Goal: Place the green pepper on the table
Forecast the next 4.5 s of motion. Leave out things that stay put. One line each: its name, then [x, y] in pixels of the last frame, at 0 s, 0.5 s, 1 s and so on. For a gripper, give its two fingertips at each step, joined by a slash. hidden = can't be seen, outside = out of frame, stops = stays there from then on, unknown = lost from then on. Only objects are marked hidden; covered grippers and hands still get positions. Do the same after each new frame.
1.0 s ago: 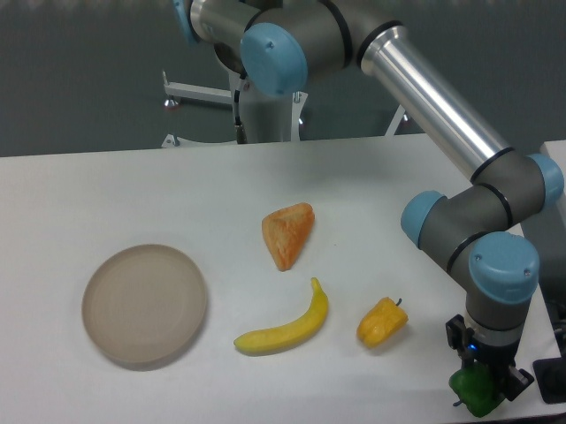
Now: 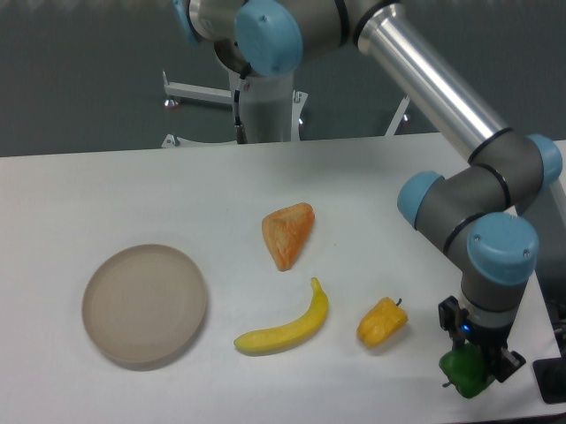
green bell pepper: [467, 369] [450, 316] [435, 261] [400, 241] [382, 232] [378, 230] [372, 225] [369, 223] stops
gripper: [484, 374]/[466, 357] [462, 317]/[444, 301] [450, 261]/[436, 246] [407, 245]/[397, 229] [390, 236]/[381, 220] [389, 236]/[379, 220] [381, 231]/[371, 215] [379, 227]/[370, 212] [381, 228]/[368, 208] [406, 234]/[379, 199]

